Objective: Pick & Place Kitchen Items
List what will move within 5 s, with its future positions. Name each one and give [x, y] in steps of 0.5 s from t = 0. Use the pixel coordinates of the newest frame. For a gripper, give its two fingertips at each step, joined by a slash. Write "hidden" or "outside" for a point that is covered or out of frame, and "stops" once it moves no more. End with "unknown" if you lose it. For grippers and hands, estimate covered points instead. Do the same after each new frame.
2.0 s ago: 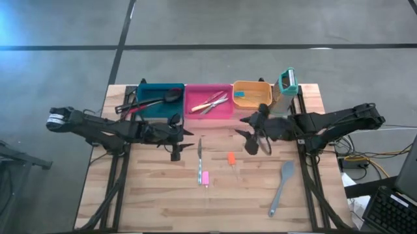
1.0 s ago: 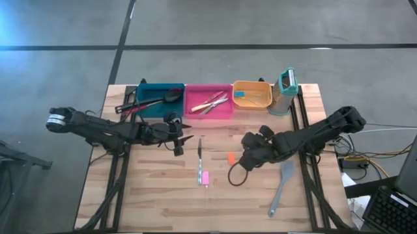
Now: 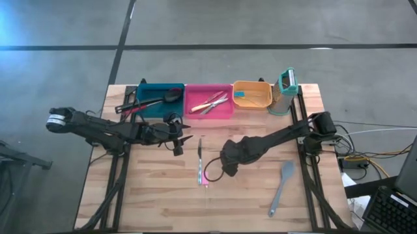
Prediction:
robot's right gripper: [230, 162]/[236, 153] [228, 163]/[234, 156] [231, 160]/[231, 159] [237, 143]/[237, 143] [247, 100]/[247, 100] [246, 87]/[247, 87] [242, 88]/[242, 88] [243, 94]/[243, 94] [242, 94]/[243, 90] stops

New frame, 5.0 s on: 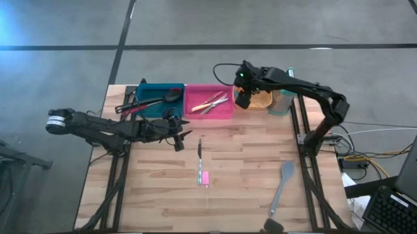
grey serving spoon: [281, 186] [281, 186] [281, 186] [281, 186] [281, 186] [281, 186] [281, 186] [270, 178] [256, 168] [242, 142] [229, 115]
robot's right gripper: [241, 94]/[244, 88] [245, 107]/[248, 103] [262, 135]/[265, 132] [282, 169]/[285, 168] [289, 184]/[296, 183] [281, 186]/[289, 185] [278, 188]/[285, 187] [279, 187]/[281, 187] [256, 176]/[257, 175] [239, 138]/[240, 137] [224, 110]/[225, 109]

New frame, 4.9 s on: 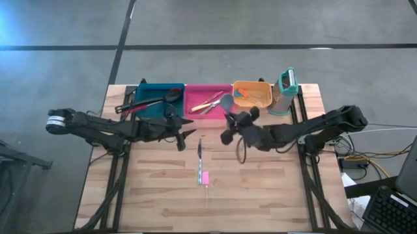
grey serving spoon: [231, 117] [224, 108] [218, 101] [217, 100] [215, 103] [214, 106] [210, 110] [192, 100] [164, 85] [159, 89] [155, 98]
robot's left gripper: [194, 122]/[196, 129] [200, 115]/[203, 123] [210, 107]/[214, 114] [214, 107]/[219, 114] [213, 105]/[218, 113] [216, 107]/[220, 115] [216, 111]/[217, 113] [191, 104]/[192, 107] [147, 92]/[148, 94] [153, 98]/[154, 99] [141, 107]/[141, 108]
robot's right gripper: [226, 114]/[227, 113] [219, 99]/[220, 99] [216, 98]/[217, 97] [215, 100]/[215, 99] [214, 101]/[215, 101] [211, 105]/[212, 104] [210, 108]/[210, 107] [213, 112]/[216, 106] [214, 114]/[217, 108] stops

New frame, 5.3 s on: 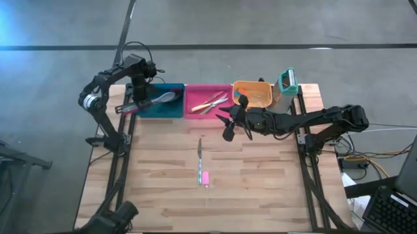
table knife with blue patterned handle: [200, 161] [200, 161] [200, 161] [200, 161] [200, 161] [200, 161] [200, 161] [200, 161] [200, 161] [196, 159] [191, 156]
robot's left gripper: [140, 110]/[141, 111] [143, 108]/[144, 109] [142, 105]/[146, 109] [138, 99]/[143, 103] [149, 111]/[154, 115] [176, 130]/[181, 137] [192, 152]/[198, 158] [198, 161]/[204, 166] [198, 163]/[204, 168] [193, 161]/[196, 163] [192, 159]/[192, 159]
robot's right gripper: [216, 114]/[219, 109] [217, 116]/[219, 111] [217, 115]/[220, 110] [216, 114]/[219, 109] [216, 113]/[218, 107] [223, 114]/[225, 109] [231, 111]/[234, 106] [233, 106]/[236, 101] stops

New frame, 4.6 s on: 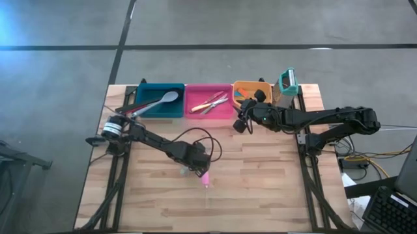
table knife with blue patterned handle: [195, 158] [190, 156] [188, 131] [193, 102] [201, 99] [205, 97] [206, 99] [206, 100] [206, 101] stops
robot's left gripper: [194, 161]/[195, 162] [190, 158]/[190, 158] [187, 134]/[187, 134] [191, 100]/[191, 101] [200, 98]/[200, 99] [203, 98]/[203, 98] [205, 101]/[205, 102] [207, 101]/[207, 101] [204, 104]/[205, 104] [203, 104]/[205, 106] [201, 98]/[204, 103]

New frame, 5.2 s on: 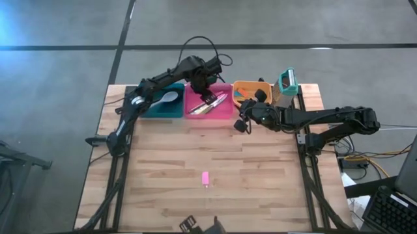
robot's left gripper: [201, 94]/[205, 100] [200, 113]/[203, 120] [193, 134]/[194, 143] [176, 118]/[180, 124] [165, 120]/[169, 126] [164, 121]/[168, 127] [164, 123]/[168, 129] [164, 123]/[169, 129] stops
robot's right gripper: [235, 105]/[237, 102] [236, 105]/[238, 102] [227, 117]/[229, 114] [213, 141]/[215, 138] [206, 164]/[211, 159] [203, 180]/[210, 171] [203, 182]/[209, 175] [208, 177]/[211, 173] [213, 170]/[213, 170] [229, 133]/[229, 133] [240, 96]/[240, 96]

